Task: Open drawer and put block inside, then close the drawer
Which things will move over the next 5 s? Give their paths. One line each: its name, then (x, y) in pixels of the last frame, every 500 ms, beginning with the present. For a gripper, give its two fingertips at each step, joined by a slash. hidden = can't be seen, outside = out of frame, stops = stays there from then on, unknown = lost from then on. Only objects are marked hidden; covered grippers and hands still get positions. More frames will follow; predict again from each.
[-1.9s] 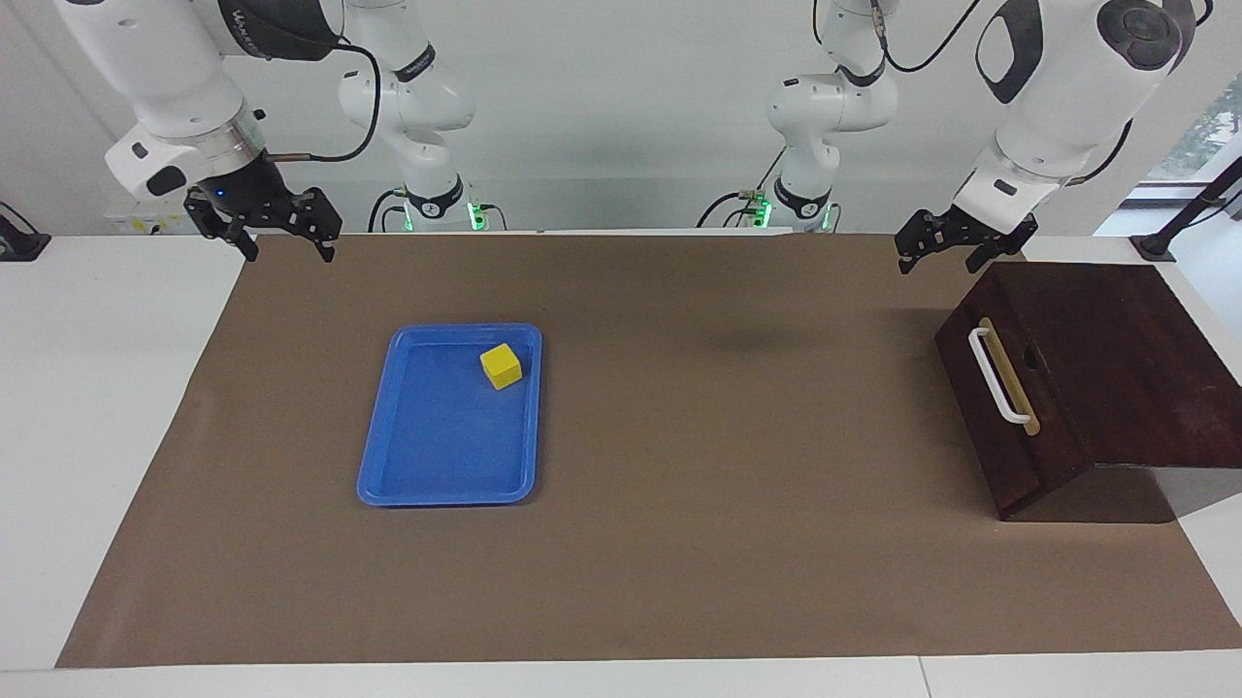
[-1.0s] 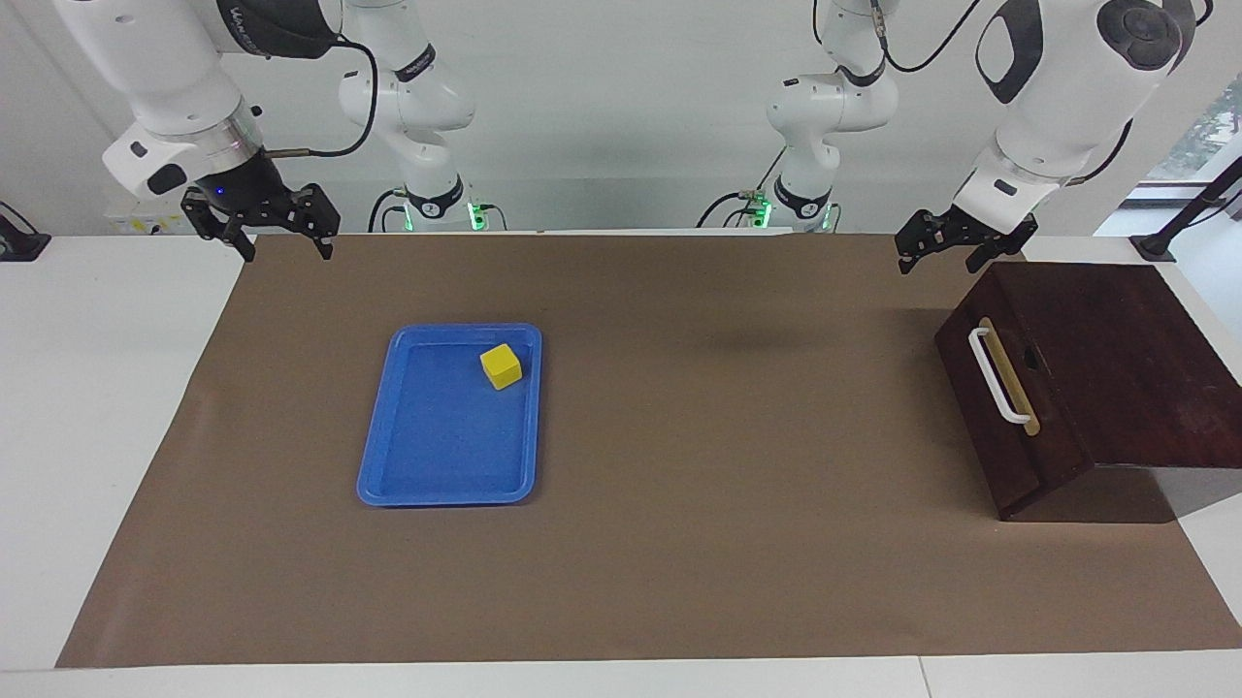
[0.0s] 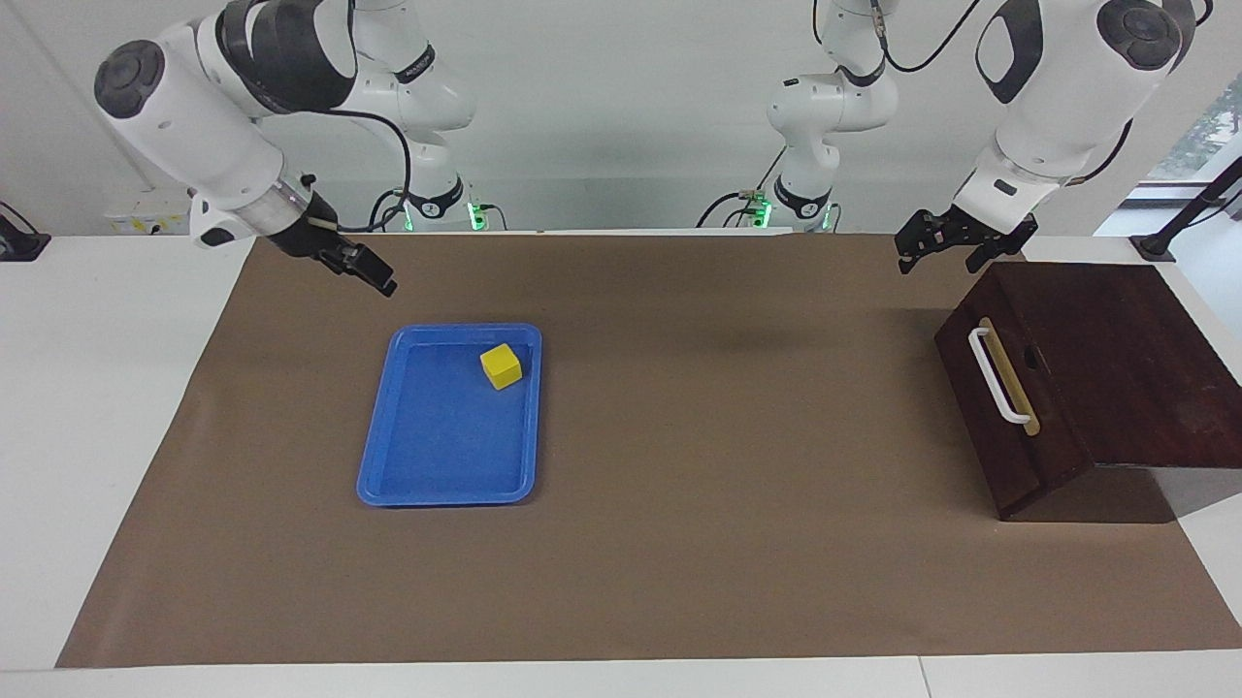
wooden drawer with white handle: (1071, 382) (1071, 382) (1071, 382) (1071, 382) (1071, 382) (1059, 382) (1028, 382) (1006, 382) stops
robot's left gripper: (907, 268)/(969, 266) (914, 276)/(978, 273) (933, 324)/(1000, 317) (960, 403)/(1028, 397) (951, 412)/(1016, 405) (937, 416)/(1000, 410) (886, 414)/(948, 412) (877, 409)/(940, 408) (881, 371)/(948, 368) (867, 330)/(924, 309) (812, 332)/(843, 290)
robot's right gripper: (378, 299)/(412, 329) (456, 320)/(478, 360) (472, 338)/(486, 381) (476, 362)/(489, 407) (490, 357)/(511, 398) (484, 354)/(509, 392) (483, 351)/(508, 388) (475, 347)/(501, 383) (474, 334)/(500, 369) (477, 336)/(502, 369) (484, 340)/(509, 373)

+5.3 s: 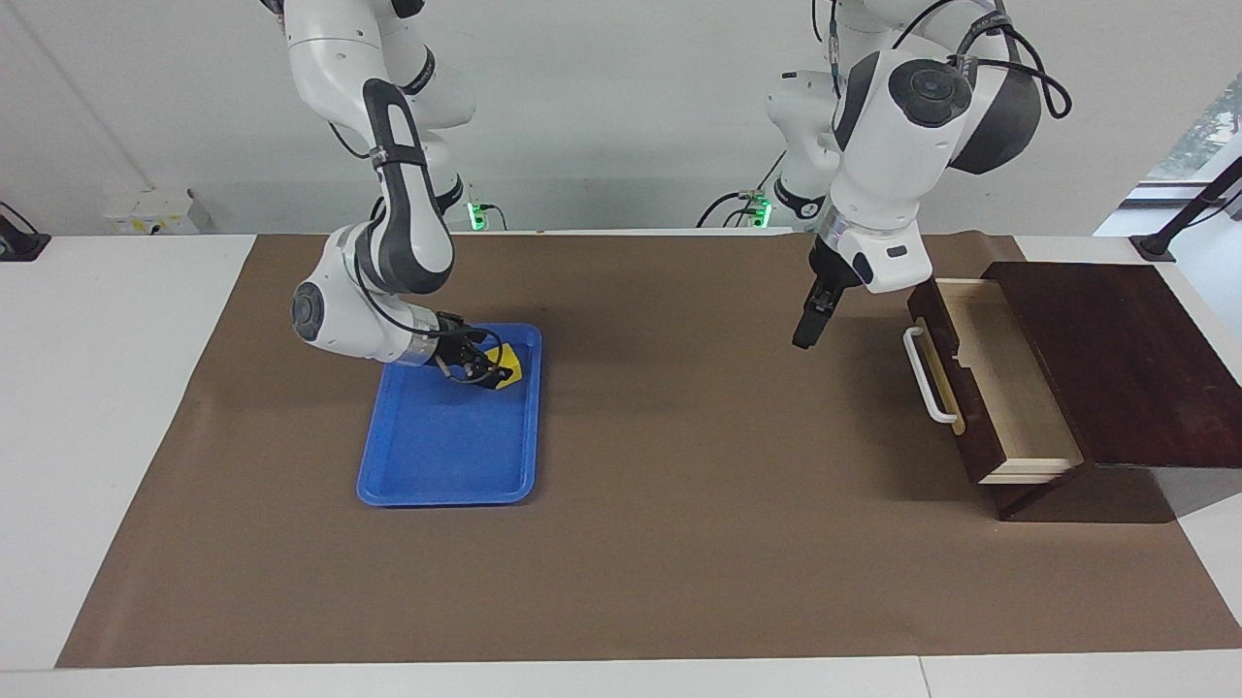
yellow block: (501, 364) (501, 364) (501, 364) (501, 364) (501, 364) (501, 364) (541, 355) (623, 336) (687, 326) (711, 327) (708, 329)
robot's left gripper: (803, 344)/(823, 298) (802, 344)/(819, 298) (804, 343)/(814, 295) (812, 345)/(807, 294) (814, 343)/(802, 292) (804, 340)/(791, 289) (803, 340)/(790, 289) (793, 343)/(781, 292) (773, 358)/(760, 307) (751, 353)/(735, 303) (727, 347)/(713, 298)
robot's right gripper: (484, 340)/(509, 374) (481, 345)/(505, 379) (479, 347)/(501, 383) (481, 346)/(502, 382) (483, 346)/(504, 380) (489, 359)/(500, 381) (493, 352)/(501, 379) (620, 321)/(629, 350) (690, 310)/(696, 338) stops

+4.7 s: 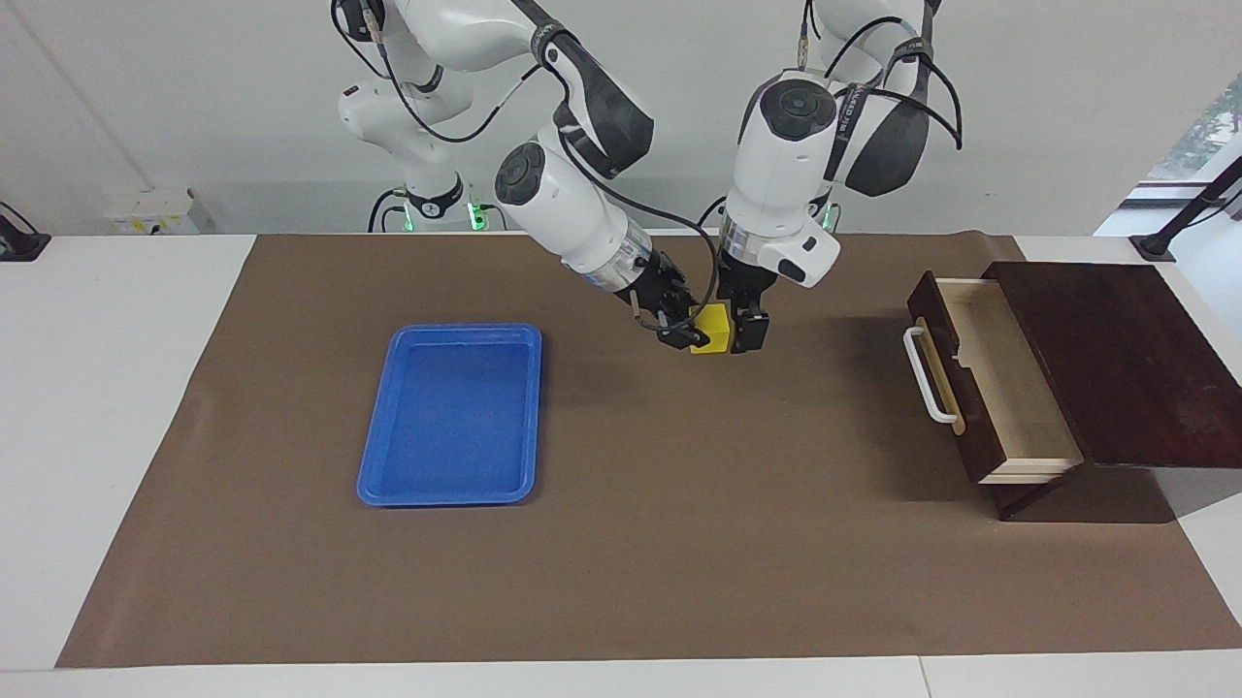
yellow block: (710, 328) (707, 329) (704, 330) (704, 330) (704, 330) (762, 341) (929, 341) (996, 350) (996, 371) (983, 372) (980, 371)
robot's left gripper: (741, 351)/(726, 301) (723, 346)/(710, 298) (723, 345)/(714, 316) (722, 345)/(714, 316) (725, 346)/(717, 317) (814, 361)/(805, 330) (974, 358)/(963, 326) (1038, 375)/(1024, 344) (1015, 390)/(1003, 359) (997, 387)/(986, 358) (1003, 387)/(986, 345)
robot's right gripper: (698, 313)/(704, 342) (694, 317)/(700, 345) (694, 315)/(699, 343) (694, 314)/(699, 344) (672, 311)/(677, 362) (533, 327)/(541, 378) (415, 302)/(457, 329) (296, 261)/(362, 262) (283, 244)/(353, 240) (281, 257)/(350, 253) (274, 256)/(343, 254)

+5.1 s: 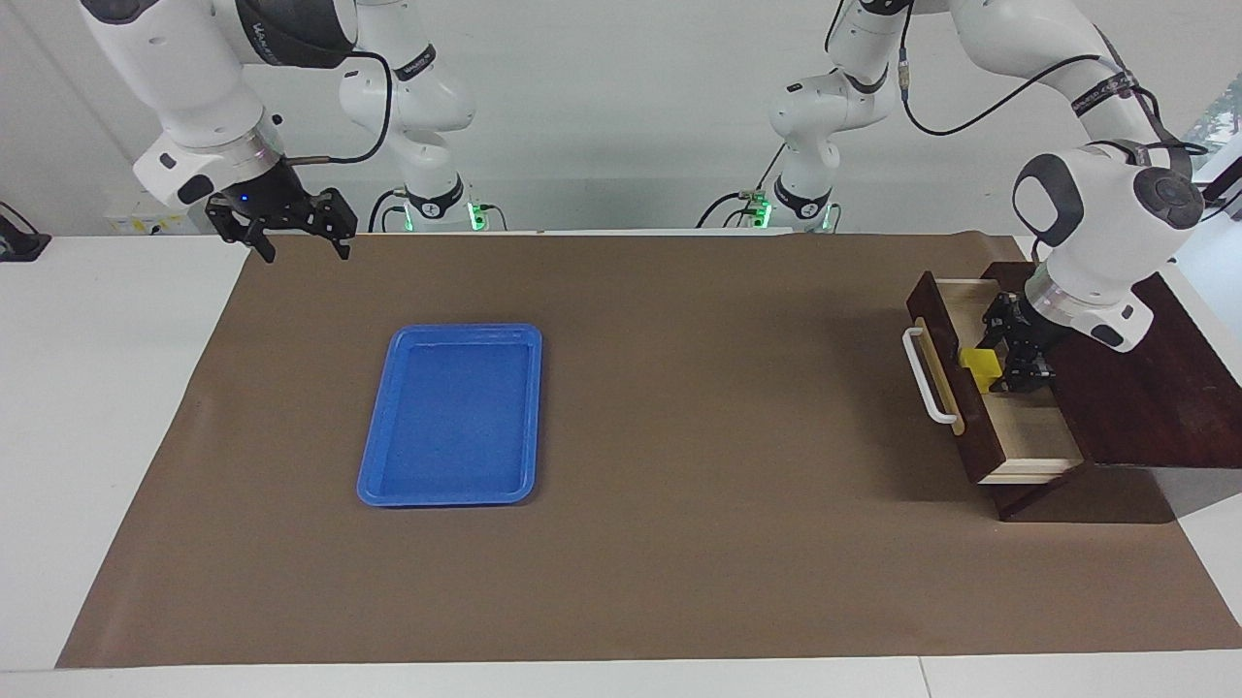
wooden drawer with white handle: (1005, 382) (1005, 382) (1006, 382) (1024, 382) (1058, 382) (1071, 382) stops
robot's left gripper: (1012, 385)/(992, 337) (936, 362)/(927, 310) (931, 391)/(923, 342) (961, 395)/(951, 347) (1011, 393)/(1000, 345) (1018, 392)/(1008, 344) (960, 367)/(962, 319) (892, 301)/(937, 272) (901, 286)/(961, 277) stops

